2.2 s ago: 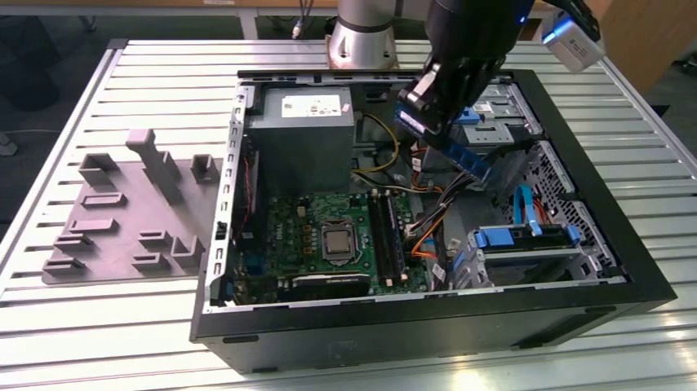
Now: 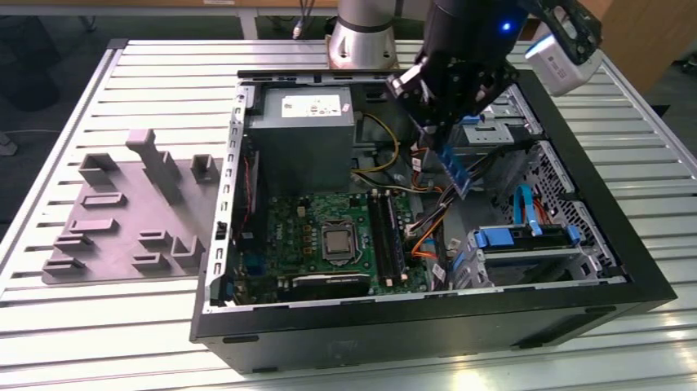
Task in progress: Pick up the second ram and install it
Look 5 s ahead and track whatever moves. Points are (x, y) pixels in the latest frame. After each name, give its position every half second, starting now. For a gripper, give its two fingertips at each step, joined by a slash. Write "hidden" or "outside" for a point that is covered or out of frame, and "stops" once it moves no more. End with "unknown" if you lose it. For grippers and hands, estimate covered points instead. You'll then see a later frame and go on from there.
blue RAM stick: (438, 143) (438, 144) (437, 145) (437, 146) (436, 148) (434, 150) (433, 153) stops

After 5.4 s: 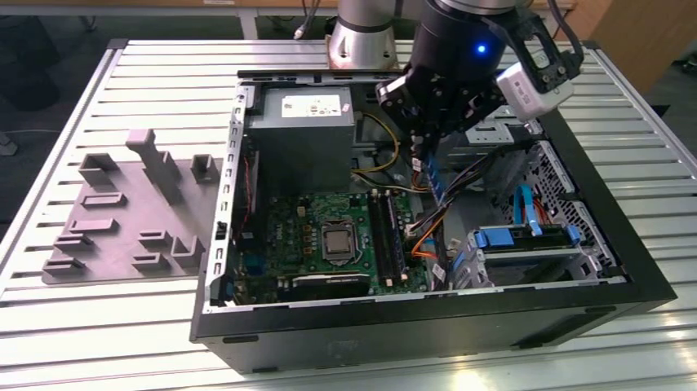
blue RAM stick: (426, 155) (420, 155) (420, 155) (419, 156) (416, 157) (412, 162) (408, 168) (404, 173) (401, 177) (399, 182) (396, 187)
gripper: (424, 167)/(421, 167) (420, 168)/(417, 168) (420, 168)/(417, 168) (420, 168)/(417, 168) (417, 168)/(414, 169) (411, 171)/(408, 171) (409, 175)/(406, 176) (400, 179)/(397, 179) (397, 183)/(394, 184) (396, 188)/(393, 188) (395, 192)/(392, 192)

